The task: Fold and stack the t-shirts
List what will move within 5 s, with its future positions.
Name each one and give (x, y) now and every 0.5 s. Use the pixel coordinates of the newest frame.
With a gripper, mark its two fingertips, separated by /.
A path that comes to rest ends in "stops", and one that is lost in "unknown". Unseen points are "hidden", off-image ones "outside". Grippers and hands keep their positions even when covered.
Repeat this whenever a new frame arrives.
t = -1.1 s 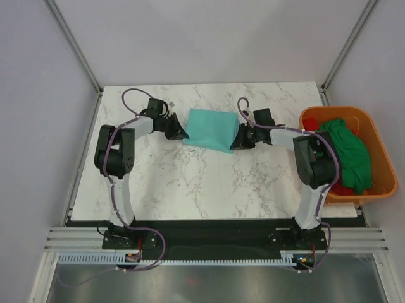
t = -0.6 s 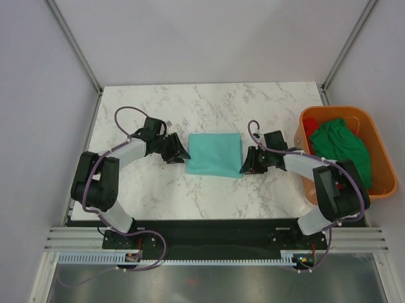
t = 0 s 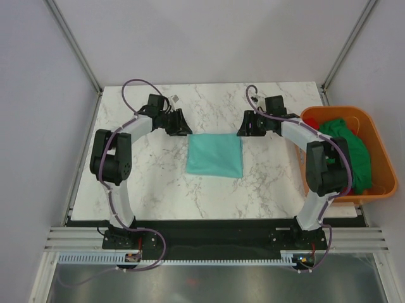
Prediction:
robot's left gripper: (187, 134)/(192, 133) (195, 129)/(195, 129) (192, 125)/(196, 123) (190, 133)/(194, 131) (198, 163)/(204, 162) (194, 150)/(201, 148) (200, 130)/(207, 128) (198, 122)/(205, 119) (196, 135)/(203, 133) (200, 154)/(205, 152) (196, 155)/(201, 153)
robot's right gripper: (238, 135)/(246, 135) (243, 137)/(243, 137) (240, 131)/(248, 132) (241, 139)/(251, 140) (245, 143)/(245, 143) (241, 141)/(243, 142) (240, 134)/(244, 136) (241, 134)/(242, 134) (243, 135)/(244, 135) (217, 154)/(217, 154) (222, 157)/(222, 157)

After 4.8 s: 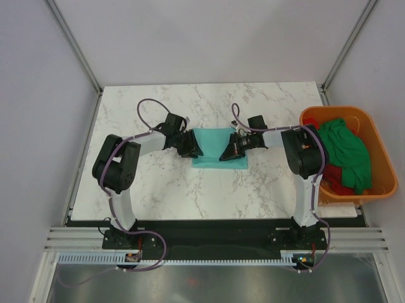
folded teal t-shirt: (219, 148) (217, 148) (218, 148) (217, 148) (216, 148) (215, 147) (193, 137) (157, 121) (141, 116) (128, 112) (127, 112)
robot's left gripper: (197, 156)/(202, 154) (201, 150)/(206, 148) (202, 167)/(207, 165) (187, 145)/(193, 142) (190, 150)/(195, 148) (192, 145)/(192, 145) (172, 131)/(172, 131) (135, 113)/(135, 113) (107, 108)/(107, 108) (102, 111)/(110, 110) (132, 107)/(150, 103)
robot's right gripper: (221, 159)/(221, 159) (226, 156)/(226, 156) (232, 164)/(232, 164) (236, 148)/(236, 148) (241, 136)/(242, 136) (242, 134)/(244, 134) (243, 134)/(245, 134) (242, 134)/(244, 134) (241, 136)/(243, 136) (241, 135)/(244, 135) (245, 130)/(261, 130)

